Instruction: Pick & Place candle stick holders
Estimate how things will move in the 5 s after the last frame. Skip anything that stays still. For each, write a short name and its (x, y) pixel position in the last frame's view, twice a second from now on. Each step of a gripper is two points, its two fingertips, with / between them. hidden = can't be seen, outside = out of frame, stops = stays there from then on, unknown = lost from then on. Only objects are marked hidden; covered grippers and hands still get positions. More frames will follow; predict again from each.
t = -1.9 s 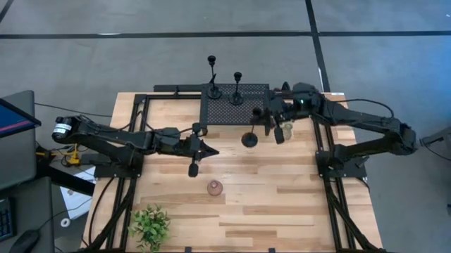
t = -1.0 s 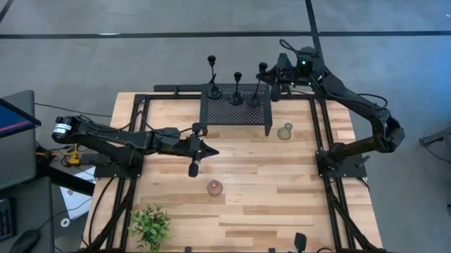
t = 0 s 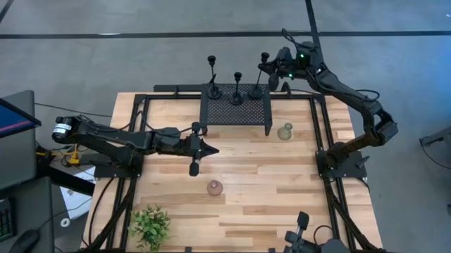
robot's left gripper: (218, 150)/(218, 151) (218, 151)/(218, 151) (218, 151)/(218, 151) (218, 151)/(218, 151) (218, 151)/(218, 151) (218, 151)/(218, 151) (218, 151)/(218, 151) (218, 151)/(218, 151) (218, 151)/(218, 151) (218, 151)/(218, 151) (217, 140)/(217, 140)
robot's right gripper: (259, 66)/(259, 66) (259, 65)/(259, 65) (259, 67)/(259, 67) (259, 67)/(259, 66) (258, 68)/(258, 67) (257, 68)/(258, 66) (256, 69)/(258, 64) (256, 71)/(260, 63) (257, 73)/(261, 65) (267, 78)/(271, 69) (268, 101)/(269, 98)

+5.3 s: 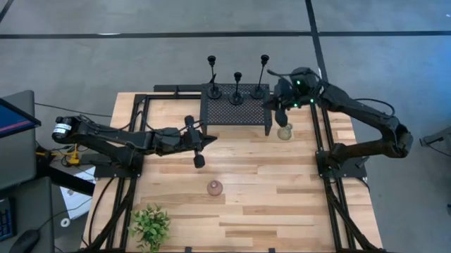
robot's left gripper: (216, 137)/(216, 138) (216, 126)/(216, 126) (218, 127)/(218, 127) (218, 128)/(218, 128) (220, 132)/(220, 132) stops
robot's right gripper: (262, 107)/(262, 107) (269, 109)/(269, 109) (271, 129)/(271, 129) (282, 145)/(282, 145) (281, 140)/(281, 140) (282, 128)/(282, 128) (288, 122)/(288, 122) (297, 131)/(297, 131) (295, 141)/(295, 141) (289, 146)/(289, 146) (287, 145)/(287, 145)

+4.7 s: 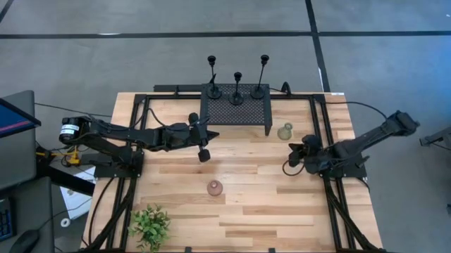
robot's right gripper: (289, 144)/(289, 144) (287, 145)/(287, 145) (284, 143)/(292, 139) (283, 134)/(293, 130) (281, 130)/(291, 126) (281, 125)/(291, 121) (281, 124)/(288, 122) (279, 128)/(287, 125) (280, 130)/(289, 126) (278, 126)/(286, 124) (279, 125)/(284, 123)

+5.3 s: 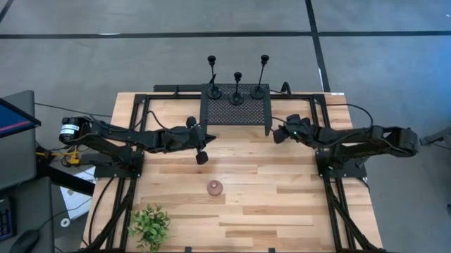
green glass candle holder: (283, 131) (288, 124) (288, 112) (277, 110) (266, 109) (259, 108) (260, 107) (257, 106) stops
robot's right gripper: (279, 126)/(283, 124) (285, 116)/(290, 113) (282, 101)/(287, 98) (262, 102)/(266, 98) (252, 102)/(257, 99) (253, 99)/(257, 96) (253, 98)/(256, 95) (247, 99)/(250, 96) (246, 100)/(250, 97) (247, 101)/(251, 98) (245, 103)/(252, 98)

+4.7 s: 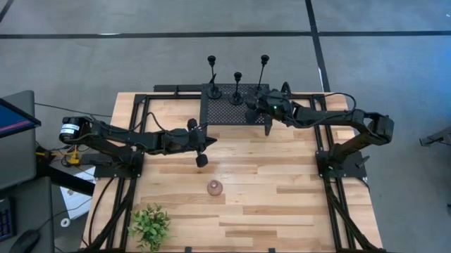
robot's left gripper: (216, 140)/(216, 140) (216, 140)/(216, 140) (216, 140)/(216, 140) (216, 140)/(216, 140) (214, 153)/(214, 153) (209, 170)/(209, 171) (201, 172)/(201, 172) (194, 176)/(194, 176) (196, 178)/(195, 178) (201, 176)/(198, 183) (212, 175)/(208, 186)
robot's right gripper: (245, 103)/(250, 99) (248, 101)/(255, 95) (263, 99)/(270, 92) (278, 118)/(280, 115) (273, 139)/(273, 138) (268, 144)/(268, 144) (265, 144)/(265, 144) (259, 142)/(259, 142) stops

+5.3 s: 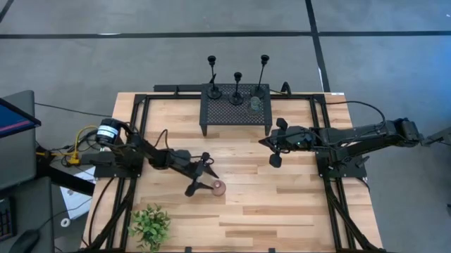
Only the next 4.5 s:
pink glass candle holder: (218, 188) (218, 188) (218, 187) (218, 187) (218, 187) (218, 187) (219, 185) (220, 184) (219, 172) (217, 158)
robot's left gripper: (218, 179)/(214, 189) (221, 179)/(215, 192) (221, 178)/(215, 192) (221, 177)/(216, 191) (224, 178)/(219, 192) (224, 179)/(220, 192) (224, 178)/(222, 188) (224, 179)/(222, 186) (224, 179)/(222, 185) (221, 157)/(221, 163)

